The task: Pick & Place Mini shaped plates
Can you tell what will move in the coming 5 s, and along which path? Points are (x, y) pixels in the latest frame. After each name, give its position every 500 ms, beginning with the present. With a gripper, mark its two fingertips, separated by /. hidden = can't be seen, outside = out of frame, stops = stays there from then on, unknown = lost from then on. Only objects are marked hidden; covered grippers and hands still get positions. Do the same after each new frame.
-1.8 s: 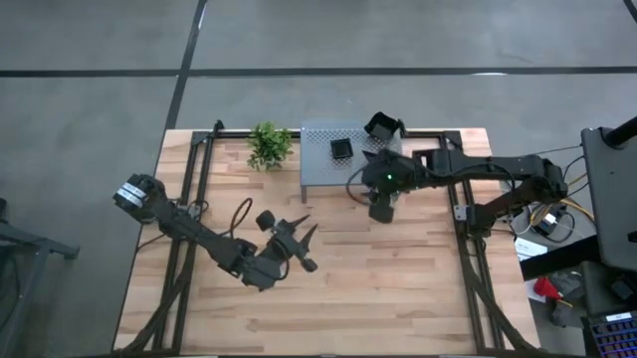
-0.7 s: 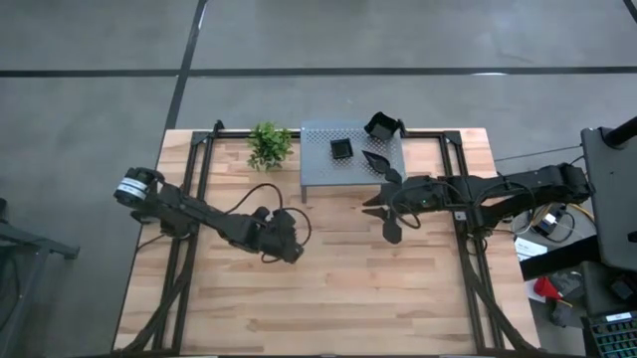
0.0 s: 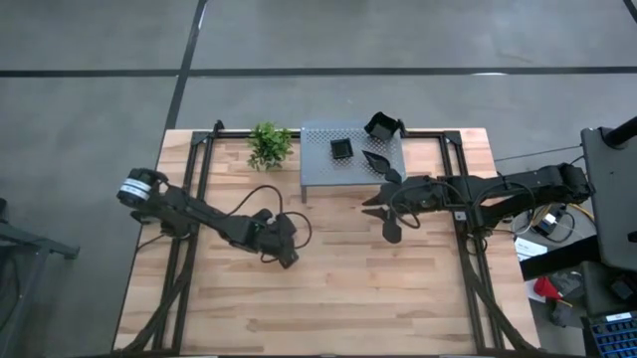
black square mini plate: (285, 226) (295, 228) (305, 229) (323, 211) (339, 162) (340, 140) (342, 143) stops
robot's left gripper: (292, 233)/(297, 240) (292, 232)/(296, 238) (309, 238)/(309, 238) (326, 215)/(326, 215) (339, 167)/(339, 167) (341, 143)/(341, 143) (343, 145)/(343, 145) stops
robot's right gripper: (362, 211)/(363, 206) (361, 210)/(362, 206) (362, 215)/(362, 210) (371, 230)/(371, 230) (381, 239)/(381, 239) stops

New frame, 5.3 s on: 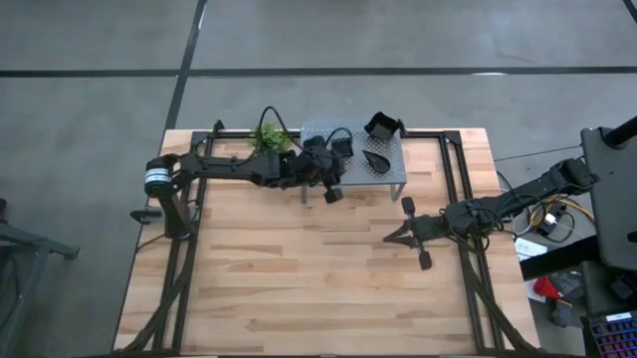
robot's left gripper: (342, 156)/(345, 164) (336, 197)/(336, 197) (285, 201)/(285, 201) (262, 203)/(262, 203) (258, 207)/(258, 207) stops
robot's right gripper: (383, 240)/(383, 240) (393, 230)/(393, 230) (400, 225)/(399, 225) (403, 224)/(403, 224) (405, 218)/(405, 218) stops

